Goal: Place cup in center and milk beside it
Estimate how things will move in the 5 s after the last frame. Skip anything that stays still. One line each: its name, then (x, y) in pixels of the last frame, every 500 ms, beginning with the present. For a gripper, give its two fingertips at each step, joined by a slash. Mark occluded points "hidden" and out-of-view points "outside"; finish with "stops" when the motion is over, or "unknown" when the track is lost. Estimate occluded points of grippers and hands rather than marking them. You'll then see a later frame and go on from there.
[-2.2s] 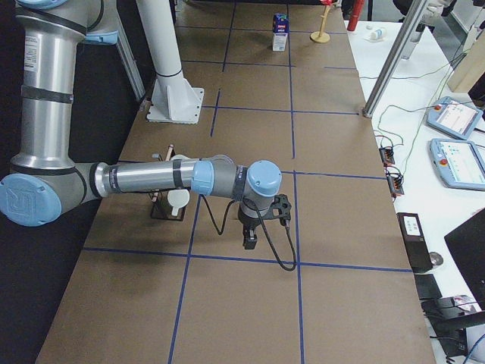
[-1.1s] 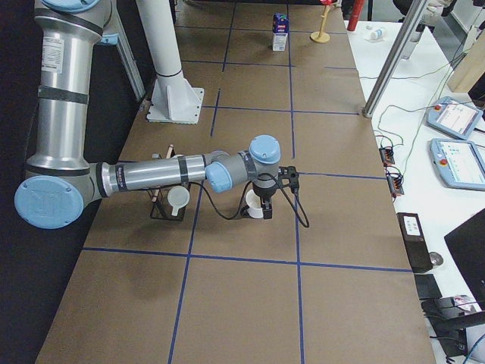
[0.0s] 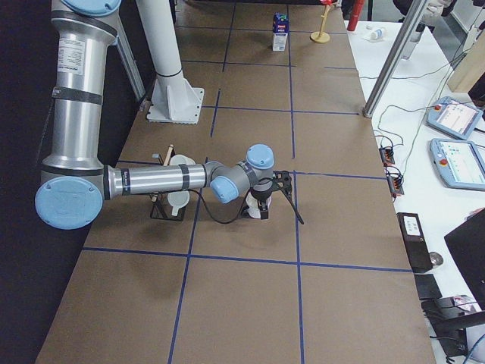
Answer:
white mug with dark handle: (256, 205) (262, 195) (268, 185) (273, 172) (276, 149) (278, 127) (280, 108) stops
robot's left gripper: outside/(259, 0) outside/(259, 0) outside outside outside outside outside outside outside outside outside
robot's right gripper: (259, 200)/(262, 220) (261, 207)/(263, 217) (262, 206)/(262, 207) (276, 177)/(276, 178) (279, 138)/(279, 139) (281, 114)/(281, 115) (277, 112)/(277, 113) (275, 112)/(274, 113) (282, 103)/(276, 111) (292, 103)/(287, 117) (291, 138)/(292, 156)

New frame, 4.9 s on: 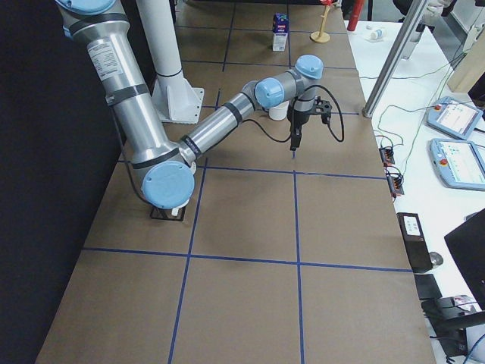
blue and white milk carton: (280, 33) (280, 33) (280, 33) (280, 33) (280, 33) (280, 33) (280, 33) (280, 32) (281, 34) (280, 50) (280, 64)
robot's left gripper: outside outside outside (282, 3)/(283, 9) (280, 10)/(282, 16) (280, 13)/(281, 20) (282, 17)/(283, 24) (283, 21)/(283, 24) (286, 18)/(286, 21) (287, 32)/(287, 36) (285, 58)/(286, 63)
robot's right gripper: (293, 128)/(293, 144) (276, 179)/(282, 201) (260, 204)/(267, 228) (260, 205)/(266, 229) stops

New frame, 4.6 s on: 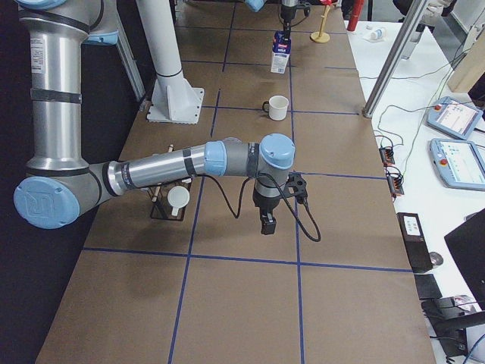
blue and white milk carton: (280, 53) (280, 67) (280, 80) (280, 87) stops
robot's left gripper: (285, 38)/(286, 41) (286, 63)/(287, 67) (284, 75)/(285, 80) (284, 70)/(287, 80) (288, 45)/(288, 55) (286, 9)/(282, 16) outside outside outside stops
robot's right gripper: (258, 207)/(265, 231) (258, 207)/(264, 232) (258, 207)/(264, 232) (258, 207)/(264, 232) (258, 207)/(265, 232) (258, 209)/(263, 233) (251, 217)/(256, 243) (242, 230)/(245, 256) stops

